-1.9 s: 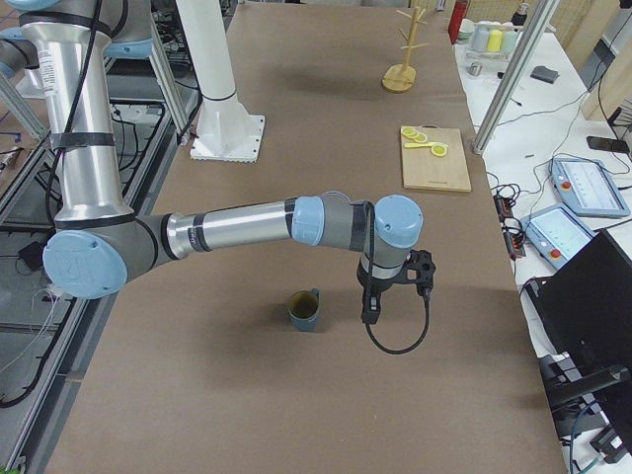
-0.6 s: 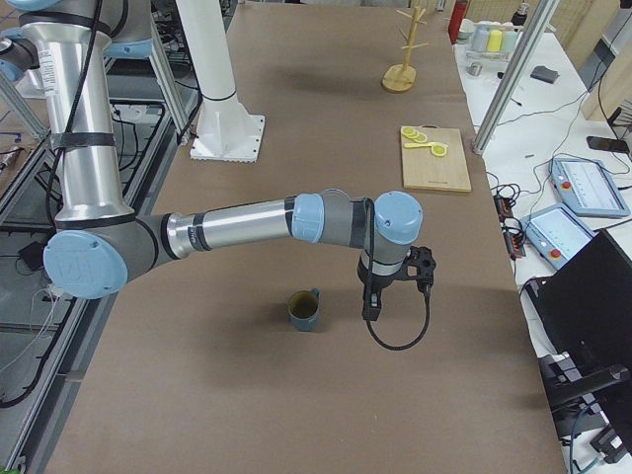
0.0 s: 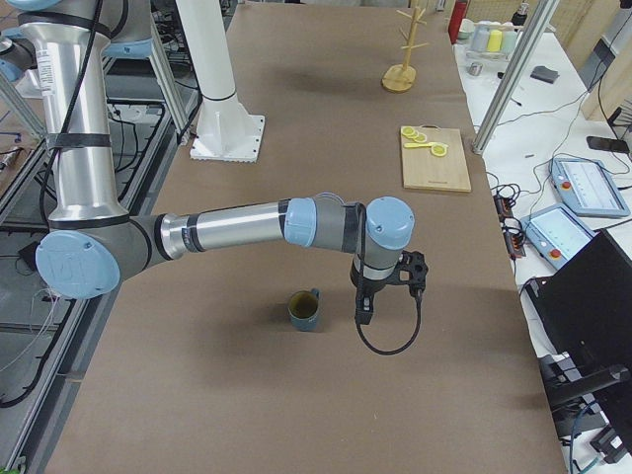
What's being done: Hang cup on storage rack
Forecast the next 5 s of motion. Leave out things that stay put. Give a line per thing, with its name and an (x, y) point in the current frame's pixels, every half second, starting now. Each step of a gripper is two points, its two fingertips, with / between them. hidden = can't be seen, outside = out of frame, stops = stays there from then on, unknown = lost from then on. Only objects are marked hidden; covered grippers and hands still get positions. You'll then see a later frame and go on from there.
dark teal mug: (304, 310) (304, 310) (304, 310) (304, 310) (304, 310) (304, 310) (305, 310) (306, 308) (307, 307) (334, 285) (362, 263)
robot's right gripper: (361, 280)/(360, 316) (349, 273)/(338, 307) (309, 283)/(287, 312) (307, 288)/(275, 307) (314, 286)/(283, 299) (317, 290)/(286, 300) (311, 299)/(281, 310) (305, 304)/(282, 311) (294, 306)/(293, 307) (316, 298)/(315, 299) (351, 275)/(350, 275)

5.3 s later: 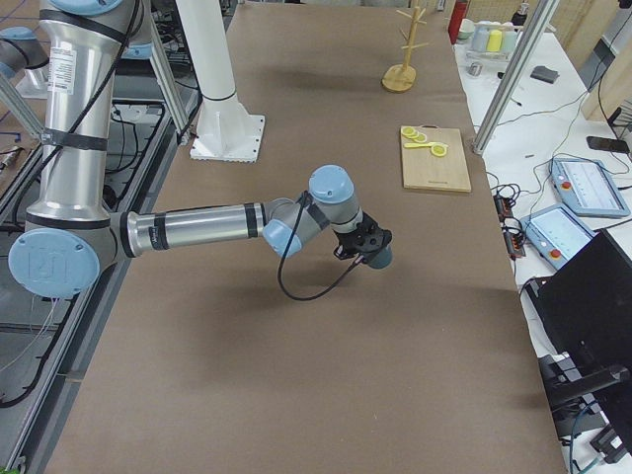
dark teal mug: (376, 251) (373, 206) (367, 165) (354, 134) (346, 132) (338, 132) (332, 132) stops
robot's left gripper: outside outside outside outside outside outside outside outside outside outside/(366, 0) (363, 29)/(350, 31)
robot's right gripper: (363, 253)/(362, 253) (362, 218)/(361, 219) (368, 158)/(368, 159) (356, 135)/(356, 136) (354, 125)/(354, 126) (342, 125)/(342, 126) (333, 130)/(334, 131) (337, 117)/(338, 130) (356, 115)/(355, 134) (369, 131)/(367, 150) (371, 137)/(368, 156)

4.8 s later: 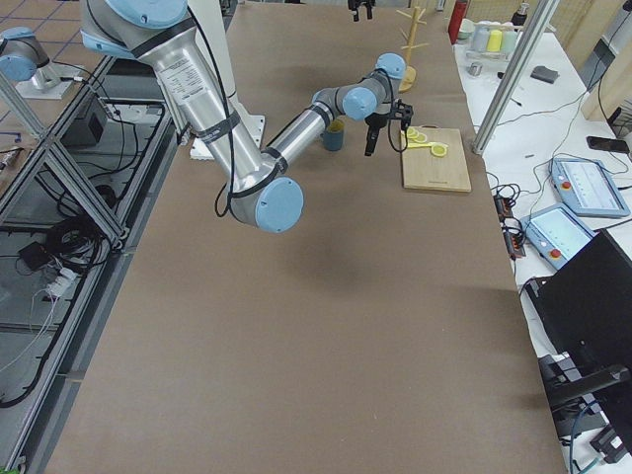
dark teal mug: (332, 134) (332, 134) (332, 134) (332, 134) (332, 134) (332, 134) (332, 134) (332, 134) (335, 130) (340, 126) (350, 113)
robot's left gripper: (368, 19)/(356, 21) (355, 54)/(342, 56) (340, 82)/(327, 84) (326, 103)/(312, 107) (323, 110)/(309, 115) (324, 112)/(310, 117) (326, 118)/(312, 124) (325, 123)/(314, 128) (324, 126)/(318, 128) (324, 126)/(321, 127) (337, 111)/(334, 113)

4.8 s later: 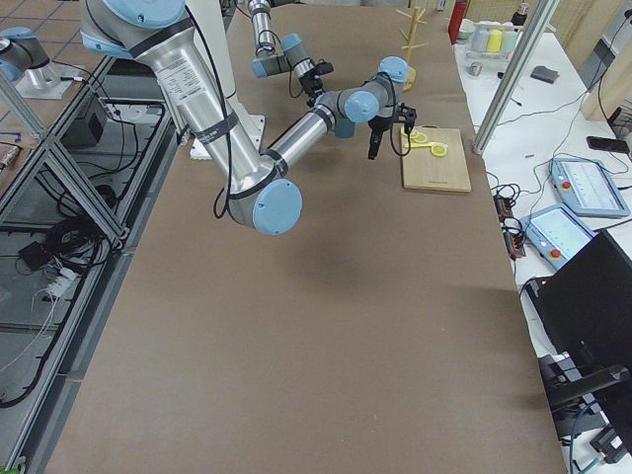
dark teal mug: (343, 122) (365, 92) (388, 61) (404, 38) (415, 23) (424, 13) (428, 16) (432, 19) (435, 21) stops
robot's left gripper: (332, 118)/(328, 119) (353, 95)/(351, 96) (375, 65)/(374, 64) (392, 36)/(392, 31) (402, 20)/(403, 14) (410, 8)/(410, 2) (414, 16)/(414, 10) (419, 17)/(420, 11) (425, 19)/(426, 14) stops

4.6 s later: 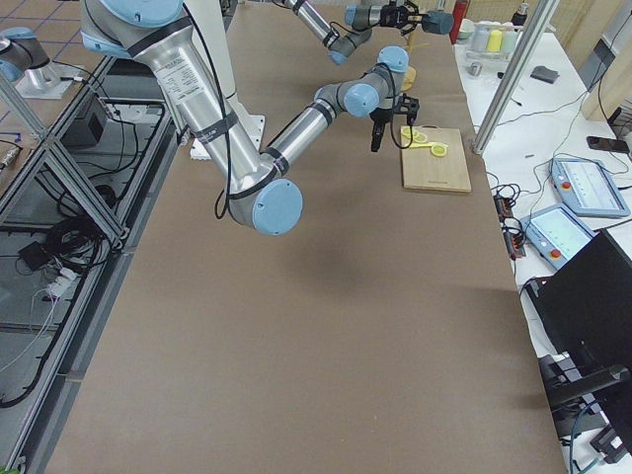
dark teal mug: (437, 23) (435, 24) (432, 26) (429, 27) (426, 28) stops
robot's left gripper: (426, 20)/(427, 15) (425, 21)/(426, 15) (423, 23)/(424, 17) (420, 23)/(421, 18) (416, 24)/(417, 18) (414, 25)/(416, 19) (410, 32)/(415, 12) (405, 27)/(409, 3) (394, 15)/outside outside outside

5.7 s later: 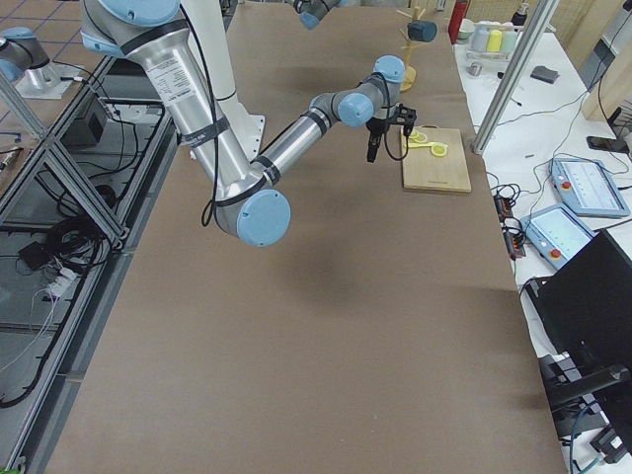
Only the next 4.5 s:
robot's right gripper: (375, 141)/(370, 161) (373, 145)/(368, 165) (371, 143)/(367, 164) (371, 142)/(366, 162) (371, 143)/(366, 164) (382, 175)/(380, 200) (369, 240)/(369, 269) (360, 279)/(356, 313) (359, 288)/(355, 323) (359, 287)/(356, 323)

